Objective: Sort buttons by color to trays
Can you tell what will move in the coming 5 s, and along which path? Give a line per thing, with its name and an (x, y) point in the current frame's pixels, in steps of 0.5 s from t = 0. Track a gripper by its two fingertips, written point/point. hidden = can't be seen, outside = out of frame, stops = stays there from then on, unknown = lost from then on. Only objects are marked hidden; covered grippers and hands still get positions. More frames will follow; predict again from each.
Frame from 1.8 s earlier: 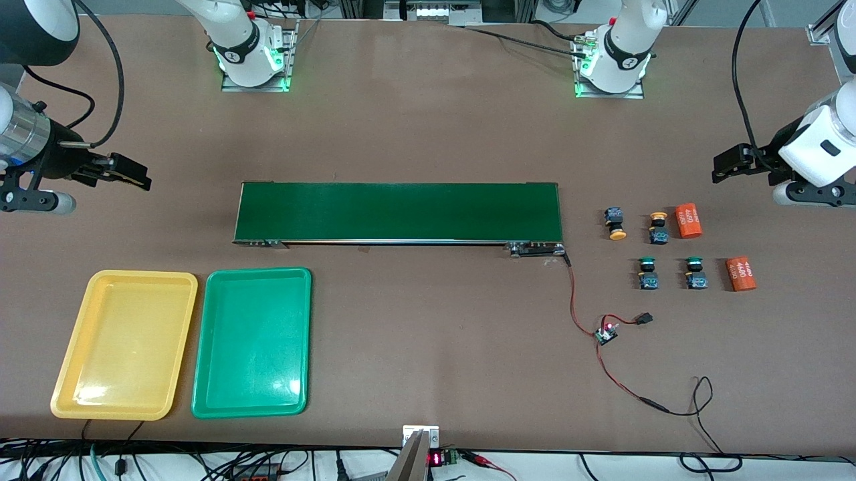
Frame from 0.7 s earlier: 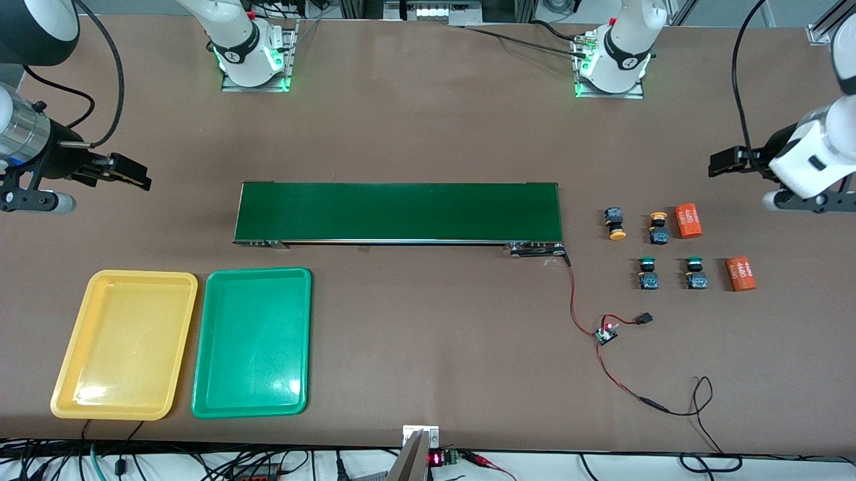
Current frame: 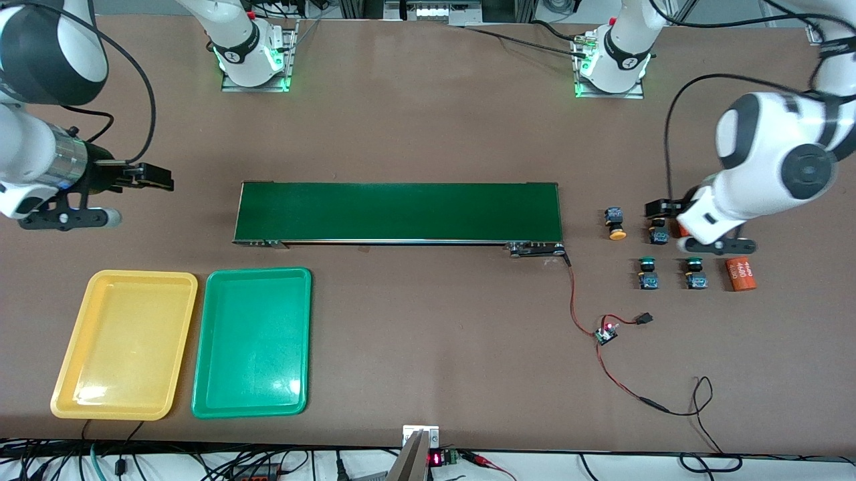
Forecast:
yellow push button: (615, 223) (615, 223) (615, 223) (615, 223) hidden hidden hidden (512, 214) (504, 214) (497, 214) (490, 214)
robot's left gripper: (649, 216)/(690, 217) (615, 223)/(650, 223) (603, 221)/(632, 222) (603, 222)/(618, 223) (557, 206)/(573, 209) (517, 207)/(533, 210) (521, 208)/(558, 213) (613, 222)/(652, 223) (648, 232)/(684, 235) (646, 231)/(676, 236) (654, 230)/(669, 232)
robot's right gripper: (123, 187)/(170, 186) (131, 181)/(177, 178) (150, 175)/(195, 174) (163, 159)/(206, 159) (163, 159)/(205, 158) (162, 159)/(205, 159) (162, 159)/(204, 159) (162, 159)/(204, 159) (189, 166)/(231, 168) (242, 177)/(281, 181) (243, 179)/(282, 183)

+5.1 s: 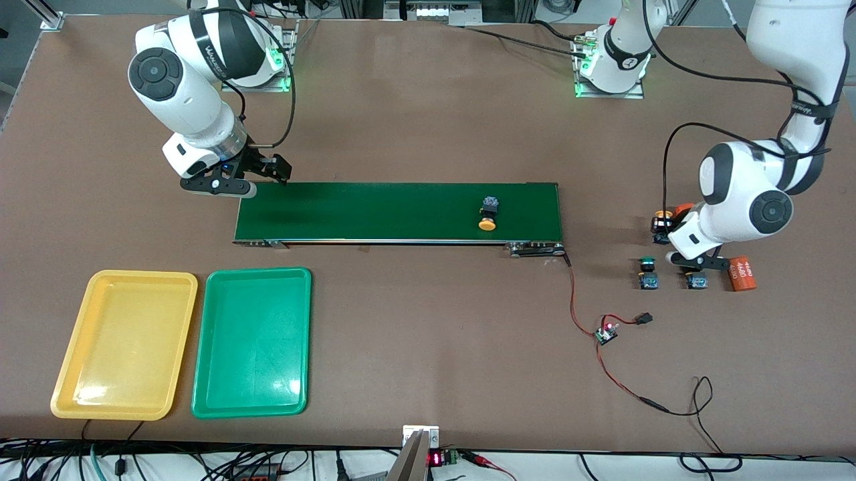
yellow push button: (488, 214) (480, 214) (473, 214) (466, 214) (459, 214) (452, 214) (444, 214) (437, 214) (429, 214) (421, 214) (413, 214)
yellow push button: (662, 227) (606, 212) (542, 211) (532, 212) (526, 212) (520, 212) (513, 212) (506, 212) (498, 212) (490, 212) (481, 212)
robot's left gripper: (654, 229)/(670, 231) (598, 218)/(615, 219) (538, 216)/(554, 217) (524, 216)/(550, 216) (544, 210)/(584, 207) (630, 220)/(672, 219) (676, 218)/(714, 214) (681, 223)/(716, 222) (673, 223)/(693, 222) (676, 213)/(695, 214) (632, 212)/(651, 220)
robot's right gripper: (243, 179)/(282, 183) (242, 179)/(282, 183) (244, 186)/(284, 185) (249, 189)/(289, 186) (252, 188)/(292, 185) (253, 190)/(293, 186) (258, 191)/(297, 186) (265, 191)/(304, 186) (265, 191)/(304, 187) (265, 191)/(305, 187) (294, 196)/(332, 194)

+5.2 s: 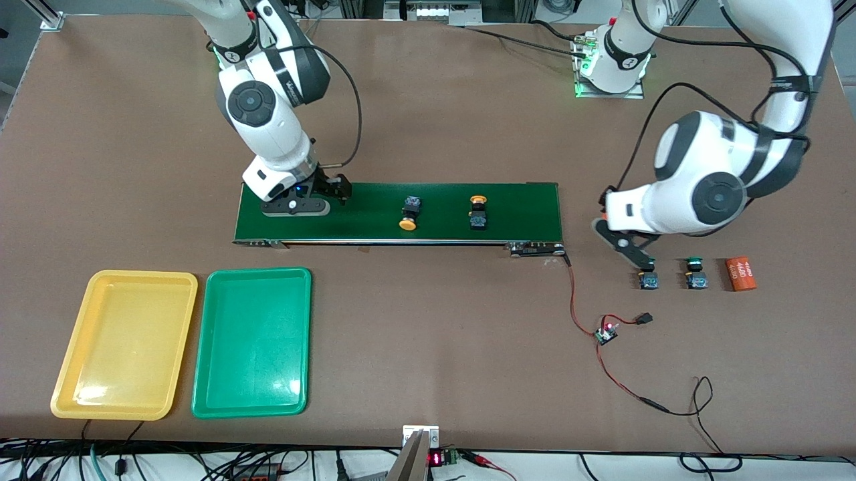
yellow push button: (409, 214) (401, 214) (393, 214) (385, 214) (379, 214) (368, 218) (349, 225) (274, 253) (198, 280) (131, 304) (133, 307)
yellow push button: (477, 212) (469, 212) (462, 212) (455, 212) (447, 212) (439, 212) (431, 212) (424, 212) (417, 212) (410, 212) (402, 212)
orange cylinder: hidden hidden (535, 210) (532, 207) (519, 206) (511, 205) (503, 204) (496, 204) (489, 204) (482, 204) (474, 204)
robot's left gripper: (606, 210)/(623, 223) (558, 210)/(565, 230) (533, 203)/(537, 221) (533, 195)/(541, 230) (586, 196)/(610, 229) (666, 224)/(704, 242) (740, 269)/(782, 272) (731, 280)/(769, 281) (721, 274)/(754, 273) (741, 285)/(761, 284) (738, 261)/(758, 265)
robot's right gripper: (303, 203)/(341, 202) (325, 214)/(363, 215) (329, 213)/(366, 216) (344, 202)/(381, 206) (353, 202)/(388, 207) (360, 206)/(381, 210) (338, 226)/(353, 227) (200, 266)/(218, 265) (133, 285)/(150, 281) (123, 307)/(139, 303) (112, 306)/(139, 300)

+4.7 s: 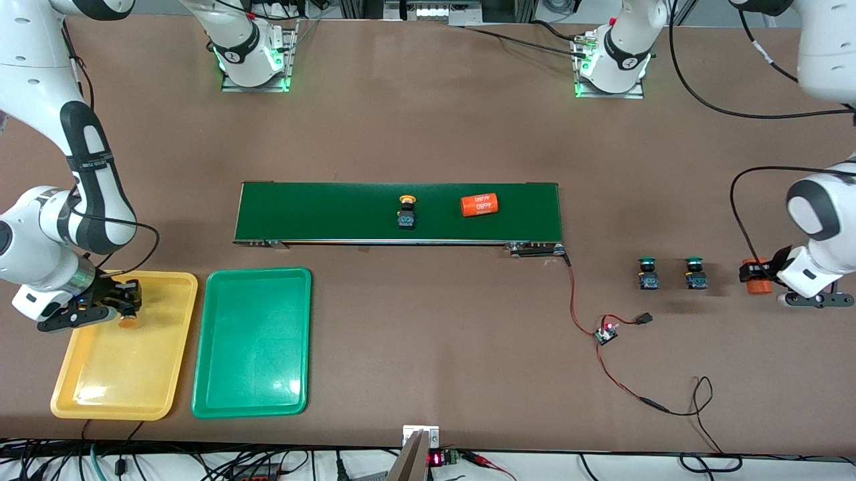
yellow push button: (407, 212) (398, 212) (391, 212) (383, 212) (376, 212) (369, 212) (361, 212) (346, 215) (271, 243) (194, 274) (164, 292)
orange cylinder: (479, 204) (471, 204) (463, 204) (455, 204) (448, 205) (441, 207) (433, 208) (426, 208) (418, 207) (410, 207) (403, 207)
orange cylinder: (757, 277) (714, 261) (633, 259) hidden (528, 218) (523, 213) (514, 206) (506, 207) (500, 210) (492, 211) (484, 210)
robot's left gripper: (743, 279)/(763, 279) (709, 254)/(727, 261) (630, 249)/(640, 267) (552, 221)/(555, 242) (524, 209)/(525, 228) (528, 202)/(531, 234) (564, 218)/(577, 257) (613, 247)/(649, 267) (652, 275)/(689, 277) (631, 276)/(664, 277) (639, 277)/(654, 277)
robot's right gripper: (120, 306)/(137, 303) (102, 308)/(141, 299) (146, 278)/(186, 273) (245, 229)/(283, 228) (307, 210)/(344, 212) (337, 208)/(372, 208) (341, 210)/(375, 210) (341, 218)/(357, 219) (270, 247)/(287, 248) (178, 280)/(195, 278) (157, 298)/(174, 295)

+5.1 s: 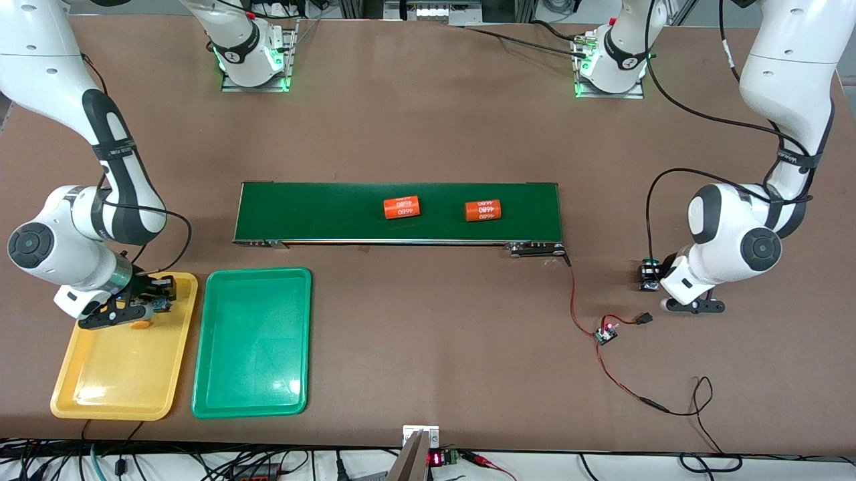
orange cylinder: (401, 207) (393, 207) (385, 207) (377, 207) (369, 207) (360, 207) (353, 207) (345, 207) (339, 207) (330, 207) (324, 207)
orange cylinder: (483, 210) (475, 210) (466, 210) (459, 210) (450, 210) (442, 210) (435, 210) (427, 210) (419, 210) (412, 210) (404, 210)
green push button: (649, 274) (631, 251) (559, 227) (510, 211) (504, 213) (497, 214) (490, 214) (482, 214) (474, 214) (467, 214) (459, 214)
green push button: hidden (695, 273) (695, 273) (695, 273) (695, 273) (695, 273) (695, 273) (695, 273) (695, 273) (698, 263) (642, 244)
robot's left gripper: (641, 278)/(656, 279) (621, 254)/(637, 256) (544, 224)/(560, 225) (505, 216)/(521, 216) (505, 219)/(542, 217) (601, 247)/(639, 243) (693, 278)/(733, 278) (687, 291)/(723, 290) (678, 285)/(703, 285) (686, 274)/(702, 274) (629, 252)/(645, 255)
robot's right gripper: (155, 300)/(171, 297) (145, 305)/(166, 301) (130, 295)/(169, 288) (151, 231)/(193, 226) (171, 200)/(214, 196) (175, 199)/(217, 196) (231, 198)/(272, 197) (264, 200)/(304, 202) stops

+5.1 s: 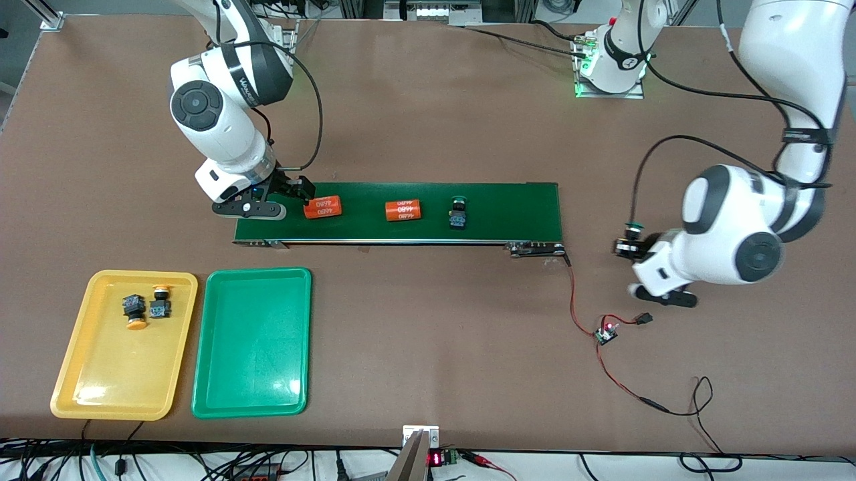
orange cylinder: (322, 207) (314, 207) (306, 207) (298, 207) (292, 207) (283, 207) (274, 207) (265, 206) (257, 206) (248, 206) (242, 206)
orange cylinder: (403, 210) (395, 210) (387, 210) (379, 210) (371, 210) (362, 210) (353, 210) (345, 210) (337, 210) (328, 210) (322, 210)
green push button: (457, 214) (449, 214) (441, 214) (433, 214) (425, 214) (416, 214) (408, 214) (400, 214) (392, 214) (383, 213) (379, 212)
green push button: (630, 240) (546, 215) (514, 210) (507, 210) (499, 210) (490, 210) (483, 210) (474, 210) (466, 210) (458, 210) (452, 210)
robot's left gripper: (614, 249)/(630, 251) (533, 225)/(549, 227) (504, 218)/(519, 219) (512, 219)/(548, 221) (591, 235)/(634, 231) (675, 193)/(726, 194) (715, 154)/(771, 155) (690, 165)/(747, 169) stops
robot's right gripper: (266, 201)/(305, 203) (266, 201)/(305, 203) (266, 201)/(305, 203) (266, 201)/(305, 203) (265, 200)/(305, 203) (266, 202)/(305, 204) (270, 202)/(309, 205) (334, 195)/(371, 198) (348, 202)/(385, 205) (350, 204)/(386, 206) (360, 207)/(393, 209)

